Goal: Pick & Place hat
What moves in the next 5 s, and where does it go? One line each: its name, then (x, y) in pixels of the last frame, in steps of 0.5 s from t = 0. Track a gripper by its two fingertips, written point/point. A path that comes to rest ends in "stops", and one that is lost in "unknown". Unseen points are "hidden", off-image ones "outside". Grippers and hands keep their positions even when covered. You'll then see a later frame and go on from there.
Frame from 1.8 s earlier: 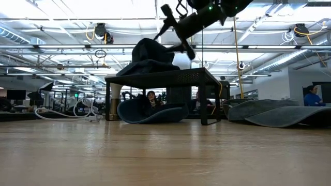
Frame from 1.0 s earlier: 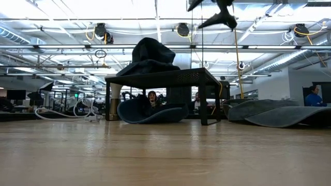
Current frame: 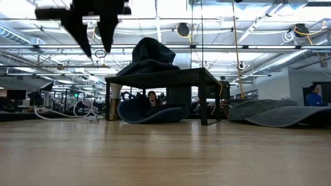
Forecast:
navy blue baseball cap: (153, 110) (153, 110) (153, 110) (152, 110) (148, 111) (147, 109) (142, 93) hidden hidden hidden hidden
robot's left gripper: (105, 53)/(88, 58) (109, 91)/(94, 98) (129, 96)/(114, 105) (126, 107)/(111, 113) (126, 116)/(117, 122) (121, 117)/(120, 117) (87, 53)/(86, 53) outside outside outside outside

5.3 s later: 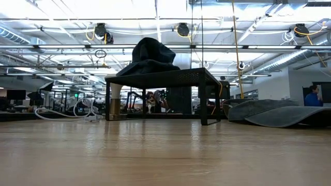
navy blue baseball cap: hidden hidden hidden hidden hidden hidden hidden hidden (189, 3) (170, 8) (151, 20)
robot's left gripper: outside outside outside outside outside outside outside (122, 3)/outside outside outside outside

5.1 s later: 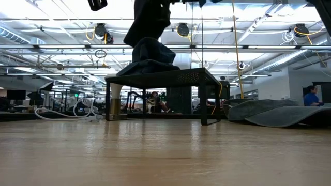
navy blue baseball cap: (147, 23) (146, 27) (144, 33) (142, 42) (141, 49) (143, 50) (143, 52) (144, 54) stops
robot's right gripper: outside outside (144, 3)/(144, 2) (141, 19)/(141, 18) (145, 29)/(145, 28) (151, 37)/(151, 36) (154, 47)/(154, 47) (154, 63)/(152, 60) (158, 58)/(155, 51) (163, 38)/(161, 32) (179, 2)/(182, 3)

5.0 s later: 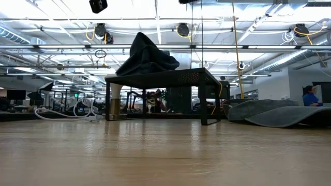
robot's left gripper: outside outside outside stops
robot's right gripper: (179, 2)/(182, 3) outside/(220, 3) outside outside/(317, 2) (328, 33)/(314, 45) outside outside outside outside outside outside

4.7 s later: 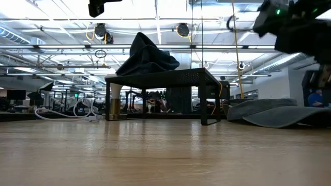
gray baseball cap: hidden hidden (248, 22) (203, 7) (187, 2) (168, 2) (149, 1) (149, 2) hidden hidden hidden
robot's left gripper: (121, 0)/outside (121, 0)/outside (121, 0)/outside outside outside outside outside outside outside outside outside

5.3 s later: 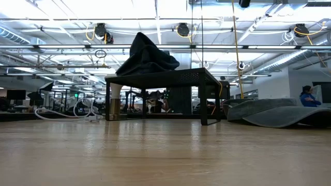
gray baseball cap: hidden (167, 4) (172, 10) (183, 16) (186, 30) (182, 50) (184, 53) (185, 54) stops
robot's left gripper: outside outside outside outside outside (179, 29)/(179, 28) (179, 42)/(179, 42) (175, 53)/(175, 53) (177, 51)/(178, 50) (168, 31)/(174, 26) (175, 48)/(181, 45)

